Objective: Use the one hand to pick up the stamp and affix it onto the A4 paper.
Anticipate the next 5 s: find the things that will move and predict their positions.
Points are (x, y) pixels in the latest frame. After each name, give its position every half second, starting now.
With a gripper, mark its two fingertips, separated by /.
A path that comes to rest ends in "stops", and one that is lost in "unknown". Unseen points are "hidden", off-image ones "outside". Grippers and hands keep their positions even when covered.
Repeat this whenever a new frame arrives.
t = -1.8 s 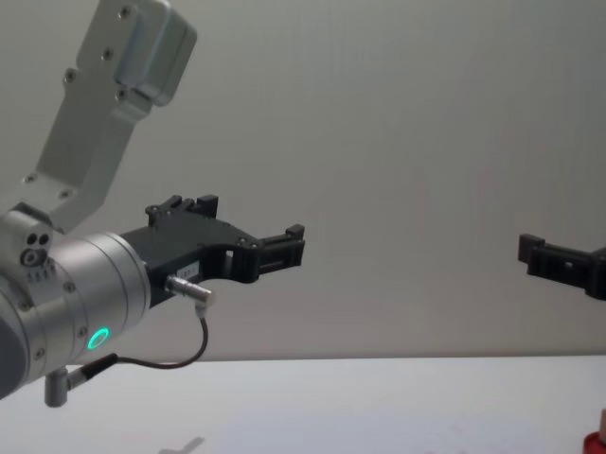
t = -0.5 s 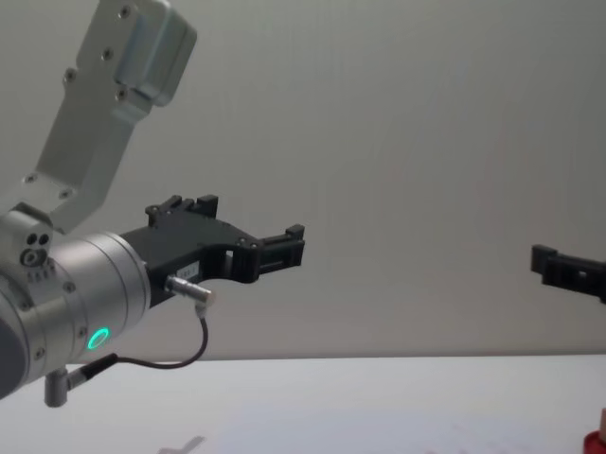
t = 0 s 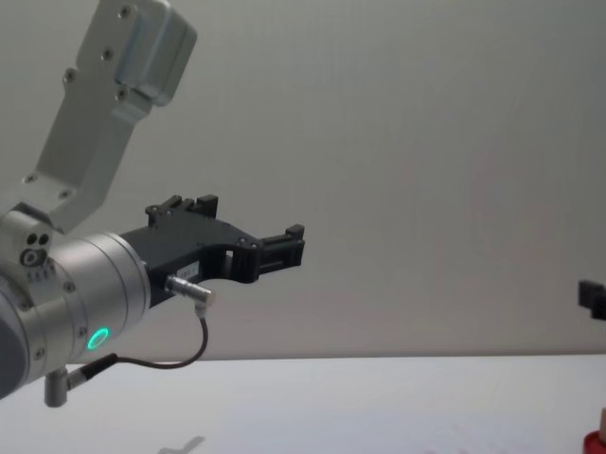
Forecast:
wooden stamp: (604, 431) (604, 431) (604, 431) (604, 431) (604, 431) (604, 431) (604, 430) (602, 414) (580, 381) (486, 372) (399, 390)
right gripper: (583, 293)/(604, 274) (601, 339)/(604, 322) outside outside outside (584, 430)/(604, 412) (586, 433)/(604, 420) (587, 416)/(601, 409) (558, 380)/(575, 373) (464, 371)/(480, 365) (378, 391)/(394, 384)

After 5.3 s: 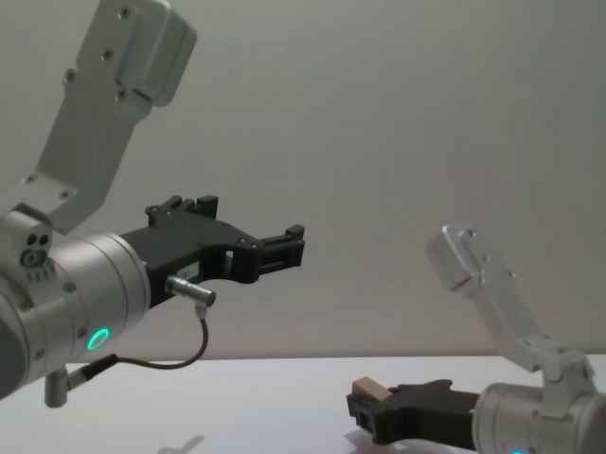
wooden stamp: (370, 402) (371, 414) (371, 426) (369, 388) (366, 337) (408, 313) (516, 330) (586, 369) (602, 401) (604, 425) (604, 431)
right gripper: (350, 404)/(366, 397) (351, 417)/(367, 410) (351, 430)/(367, 422) (348, 390)/(365, 383) (345, 338)/(361, 332) (385, 313)/(401, 307) (491, 330)/(508, 323) (564, 368)/(581, 361) (585, 399)/(599, 392) (588, 420)/(604, 411) (568, 412)/(604, 393)

